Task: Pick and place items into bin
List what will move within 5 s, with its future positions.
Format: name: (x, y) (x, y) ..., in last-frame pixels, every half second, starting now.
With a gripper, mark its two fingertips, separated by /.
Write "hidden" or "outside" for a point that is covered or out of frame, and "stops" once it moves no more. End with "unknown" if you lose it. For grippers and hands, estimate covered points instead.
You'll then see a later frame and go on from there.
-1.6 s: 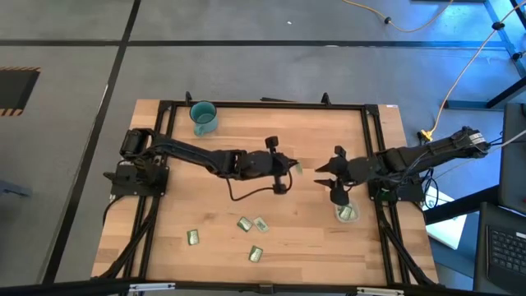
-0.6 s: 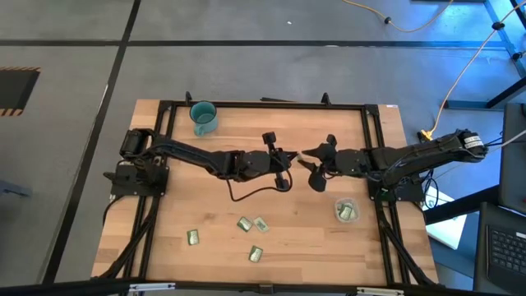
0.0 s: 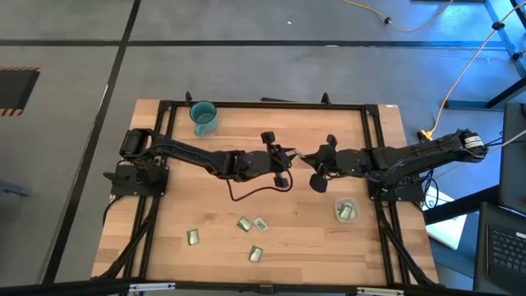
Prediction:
green tea packet: (300, 155) (321, 179) (342, 202) (345, 209) stops
green tea packet: (245, 224) (245, 224) (245, 224) (245, 224) (245, 224) (245, 224) (245, 224) (245, 224) (248, 221) (264, 207) (280, 194)
robot's left gripper: (295, 148)/(296, 152) (276, 172)/(276, 178) (275, 179)/(274, 184) (274, 179)/(273, 184) (272, 179)/(271, 184) (258, 191)/(257, 196) (246, 213)/(244, 218) (246, 216)/(244, 221) (242, 220)/(242, 221) (253, 214)/(253, 214) (280, 184)/(280, 184)
robot's right gripper: (301, 158)/(301, 158) (333, 190)/(333, 190) (356, 207)/(356, 207) (351, 218)/(351, 218) (351, 219)/(352, 216) (340, 200)/(342, 195) (332, 196)/(333, 190) (331, 196)/(332, 190) (331, 196)/(332, 190) (328, 197)/(328, 190) (314, 201)/(312, 193)

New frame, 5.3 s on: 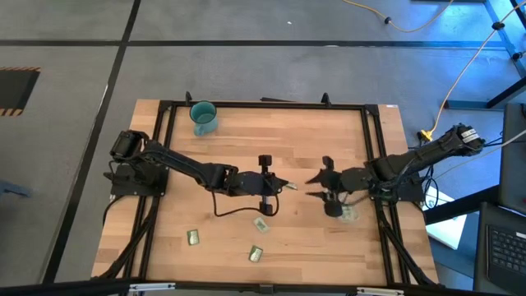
green tea packet: (290, 186) (290, 176) (291, 174) (292, 174) (317, 188) (339, 204) (345, 210) (345, 210) (345, 210) (345, 210) hidden
robot's left gripper: (288, 181)/(288, 181) (287, 171)/(287, 171) (288, 170)/(288, 170) (289, 171)/(289, 172) (281, 167)/(281, 174) (274, 185)/(273, 190) (270, 185)/(270, 190) (258, 192)/(257, 197) (262, 210)/(261, 214) (260, 218)/(258, 222) (258, 220)/(257, 222)
robot's right gripper: (307, 194)/(306, 185) (299, 187)/(300, 175) (295, 180)/(296, 169) (294, 176)/(295, 173) (308, 180)/(308, 179) (350, 213)/(350, 213) (349, 213)/(350, 211) (348, 198)/(351, 192) (335, 194)/(337, 187) stops

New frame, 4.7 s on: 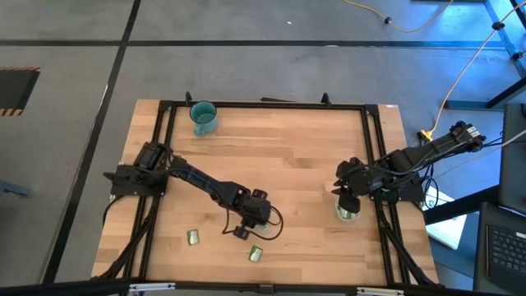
green tea packet: (262, 226) (270, 213) (280, 196) (290, 176) (291, 173) (294, 172) (302, 176) (330, 200) (342, 209) stops
robot's left gripper: (259, 219)/(257, 223) (258, 220)/(257, 220) (277, 192)/(277, 192) (286, 174)/(286, 175) (287, 171)/(287, 171) (288, 170)/(288, 171) (283, 169)/(284, 175) (274, 202)/(273, 208) (275, 198)/(274, 202) stops
robot's right gripper: (333, 193)/(335, 186) (332, 193)/(334, 186) (316, 194)/(317, 184) (304, 189)/(305, 178) (295, 179)/(298, 169) (296, 176)/(296, 175) (308, 176)/(308, 176) (352, 213)/(352, 213) (356, 214)/(356, 214) (350, 213)/(350, 213) (349, 213)/(350, 211)

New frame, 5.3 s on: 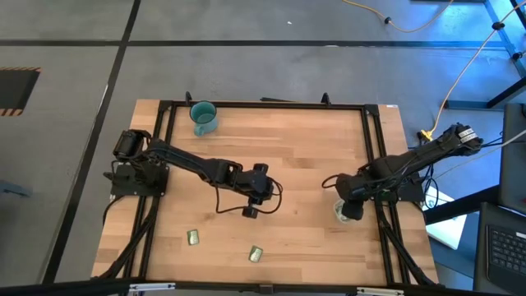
green tea packet: (193, 237) (193, 237) (193, 237) hidden hidden hidden hidden (279, 168) (279, 166) (279, 164) (279, 162)
robot's left gripper: (271, 194)/(270, 198) (248, 200)/(247, 204) (217, 219)/(217, 224) (194, 224)/(196, 229) (190, 232)/(192, 236) (191, 236)/(191, 236) (242, 213)/(242, 213) (276, 169)/(276, 169) (274, 156)/(274, 157) stops
robot's right gripper: (349, 206)/(351, 202) (323, 199)/(322, 193) (310, 182)/(309, 177) (309, 182)/(308, 176) (309, 182)/(308, 176) (309, 182)/(309, 176) (304, 182)/(304, 177) (294, 188)/(293, 179) (282, 173)/(284, 163) (279, 168)/(281, 159) (280, 164)/(280, 163)

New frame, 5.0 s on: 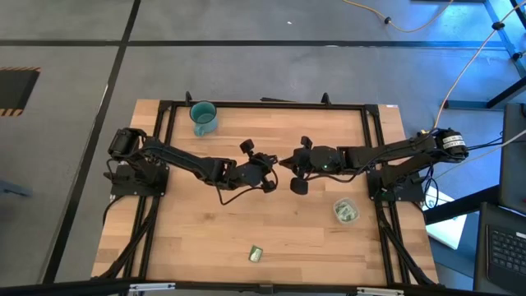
green tea packet: (279, 162) (301, 174) (340, 199) (345, 206) (344, 210) stops
robot's left gripper: (276, 156)/(276, 156) (271, 155)/(273, 160) (262, 177)/(263, 183) (262, 178)/(263, 184) (262, 181)/(262, 186) (262, 181)/(262, 186) (261, 194)/(260, 200) (260, 228)/(257, 234) (259, 246)/(255, 253) (256, 244)/(255, 249) (251, 246)/(250, 249)
robot's right gripper: (280, 164)/(280, 163) (286, 164)/(286, 164) (341, 198)/(341, 198) (349, 213)/(349, 213) (350, 214)/(350, 214) (349, 214)/(350, 210) (345, 194)/(347, 189) (338, 190)/(340, 184) stops

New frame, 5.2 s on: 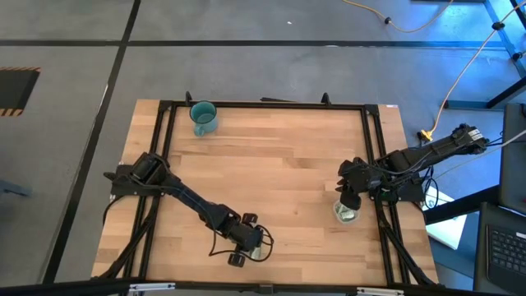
green tea packet: (256, 252) (258, 240) (282, 204) (293, 185) (293, 179) (291, 173) (291, 172) (292, 172) (297, 171) (337, 199) (347, 210)
robot's left gripper: (250, 247)/(250, 248) (256, 240)/(256, 240) (279, 198)/(279, 198) (289, 182)/(289, 182) (289, 176)/(289, 176) (286, 170)/(286, 170) (286, 169)/(286, 169) (287, 170)/(287, 170) (285, 171)/(286, 174) (276, 190)/(276, 196) (275, 196)/(275, 201)
robot's right gripper: (337, 190)/(338, 185) (332, 191)/(334, 186) (325, 193)/(326, 187) (314, 194)/(313, 186) (302, 191)/(303, 185) (298, 186)/(298, 179) (296, 180)/(297, 174) (296, 176)/(297, 171) (298, 173)/(298, 173) (342, 205)/(342, 205) (351, 211)/(351, 211)

